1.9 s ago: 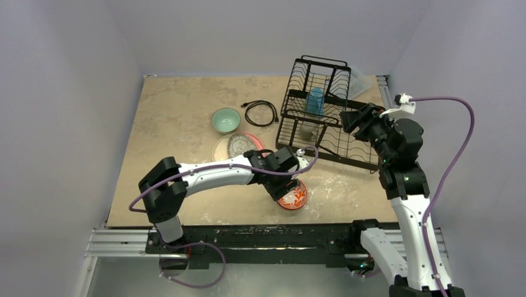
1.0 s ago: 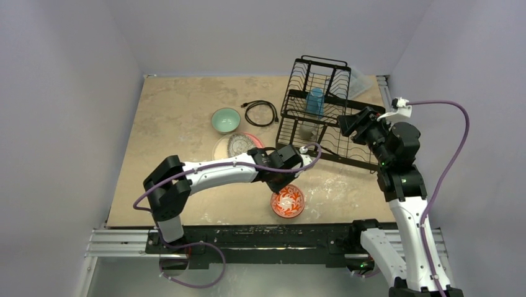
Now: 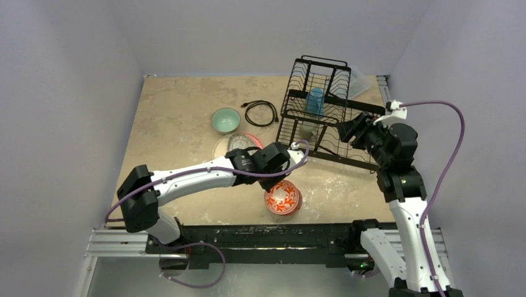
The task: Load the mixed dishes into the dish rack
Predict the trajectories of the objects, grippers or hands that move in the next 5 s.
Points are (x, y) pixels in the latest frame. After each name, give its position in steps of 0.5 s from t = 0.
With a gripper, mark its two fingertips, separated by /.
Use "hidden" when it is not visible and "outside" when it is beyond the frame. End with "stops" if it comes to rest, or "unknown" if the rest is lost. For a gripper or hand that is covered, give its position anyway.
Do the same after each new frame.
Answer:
white bowl with orange floral pattern: (281, 197) (270, 177) (259, 159) (252, 155) (251, 155) (251, 155) (251, 155) (257, 152) (260, 151) (243, 150) (233, 143)
robot's left gripper: (274, 182)/(275, 183) (267, 169)/(268, 170) (245, 146)/(246, 147) (238, 143)/(239, 144) (238, 142)/(239, 143) (238, 143)/(239, 143) (240, 143)/(241, 143) (236, 137)/(251, 147) (248, 144)/(251, 146) (230, 142)/(232, 143) (215, 131)/(217, 132)
robot's right gripper: (338, 123)/(351, 126) (341, 120)/(353, 121) (308, 128)/(320, 123) (254, 153)/(271, 141) (254, 151)/(270, 140) (252, 150)/(268, 145) (261, 153)/(263, 152) (267, 148)/(270, 148) (269, 147)/(272, 146) (255, 151)/(279, 148) (242, 128)/(250, 147)

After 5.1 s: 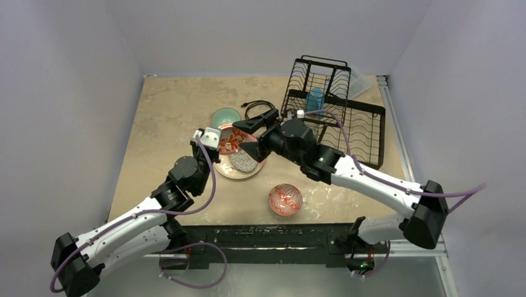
white bowl with orange floral pattern: (232, 139) (232, 137) (231, 136) (238, 126) (254, 104) (282, 95) (326, 103) (369, 111) (373, 116) (367, 119) (364, 114)
robot's left gripper: (214, 130)/(216, 131) (214, 127)/(216, 127) (213, 127)/(215, 127) (211, 128)/(215, 129) (204, 127)/(227, 140) (207, 129)/(229, 140) (212, 131)/(232, 143) (217, 132)/(237, 145) (219, 132)/(239, 145) stops
robot's right gripper: (234, 124)/(240, 144) (227, 118)/(228, 132) (223, 114)/(224, 125) (221, 119)/(221, 122) (233, 108)/(234, 111) (296, 89)/(297, 88) (364, 75)/(366, 76) (374, 106)/(374, 108) (362, 102)/(362, 104) (363, 110)/(363, 113) (363, 99)/(363, 102)

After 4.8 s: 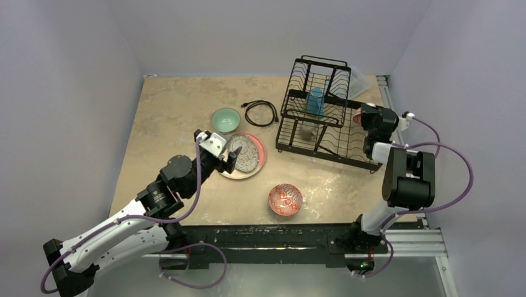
robot's left gripper: (222, 133)/(241, 146) (221, 133)/(240, 146) (221, 133)/(240, 146) (221, 133)/(240, 146) (222, 133)/(241, 146) (222, 133)/(241, 146) (218, 130)/(242, 144) (206, 118)/(236, 130) (196, 109)/(228, 120) (175, 107)/(210, 115) (182, 107)/(216, 116)
robot's right gripper: (363, 105)/(363, 107) (359, 100)/(359, 103) (359, 100)/(359, 102) (359, 103)/(359, 105) (359, 98)/(360, 111) (355, 102)/(367, 118) (341, 151)/(359, 163) (334, 141)/(357, 146) (280, 174)/(301, 166) (254, 199)/(278, 188) (260, 201)/(278, 194)

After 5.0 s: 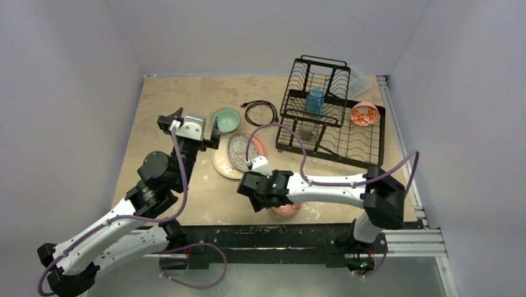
red finely patterned bowl: (285, 199) (286, 200) hidden hidden hidden (366, 158) (366, 150) (366, 144) (365, 137) (365, 129) (364, 124)
robot's left gripper: (183, 107)/(216, 116) (187, 108)/(219, 117) (188, 108)/(220, 118) (189, 109)/(221, 118) (194, 111)/(225, 121) (197, 111)/(227, 122) (200, 112)/(229, 124) (206, 114)/(234, 127) (211, 115)/(238, 128) stops
robot's right gripper: (260, 202)/(278, 194) (268, 207)/(277, 203) (269, 201)/(271, 201) (279, 173)/(280, 173) (324, 163)/(326, 163) (356, 144)/(357, 145) (364, 119)/(365, 121) (363, 113)/(364, 114) (367, 120)/(368, 122) (367, 115)/(367, 117) (365, 112)/(365, 114)

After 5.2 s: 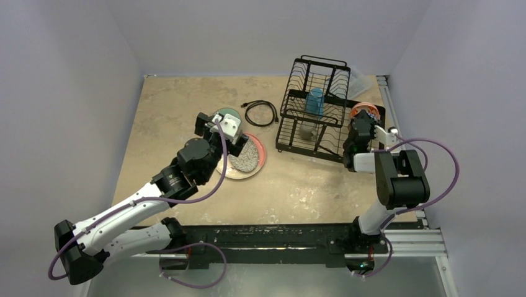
mint green bowl: (225, 121) (225, 121) (225, 121) (225, 121) (225, 121) (225, 121) (225, 121) (225, 121) (225, 121) (217, 111) (217, 102)
robot's left gripper: (215, 116)/(241, 129) (216, 114)/(242, 128) (217, 114)/(243, 128) (217, 114)/(243, 128) (213, 113)/(240, 126) (208, 112)/(236, 125) (189, 103)/(212, 101) (206, 129)/(220, 122) (214, 131)/(220, 127) (205, 126)/(207, 125) (206, 102)/(208, 102)
robot's right gripper: (364, 111)/(364, 112) (362, 110)/(362, 111) (363, 111)/(363, 113) (363, 107)/(365, 126) (363, 118)/(376, 139) (350, 96)/(370, 106) (337, 102)/(356, 108) (341, 108)/(362, 113) (339, 109)/(359, 115) (336, 110)/(357, 116) (334, 112)/(353, 120)

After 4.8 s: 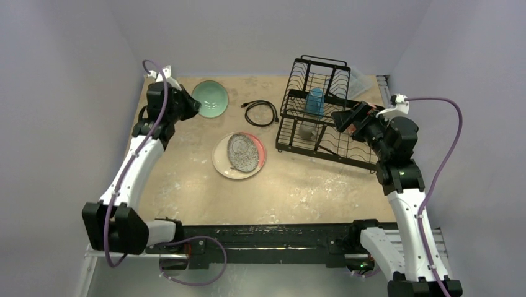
mint green bowl: (210, 98) (233, 109) (221, 107) (216, 107) (219, 107) (225, 107) (231, 107) (262, 89) (330, 86) (390, 112) (374, 134)
robot's left gripper: (198, 104)/(199, 104) (224, 106)/(225, 107) (203, 103)/(205, 103) (200, 104)/(201, 104) (203, 104)/(205, 104) (205, 103)/(206, 104) (203, 103)/(215, 106) (199, 97)/(221, 106) (193, 100)/(216, 100) (191, 102)/(216, 99) (200, 103)/(225, 104)
robot's right gripper: (334, 113)/(353, 120) (328, 106)/(345, 116) (249, 94)/(264, 106) (219, 86)/(226, 107) (216, 83)/(219, 102) (221, 89)/(221, 94) (224, 93)/(225, 95) (258, 80)/(258, 81) (323, 80)/(325, 81) (378, 101)/(380, 103) (366, 130)/(367, 132)

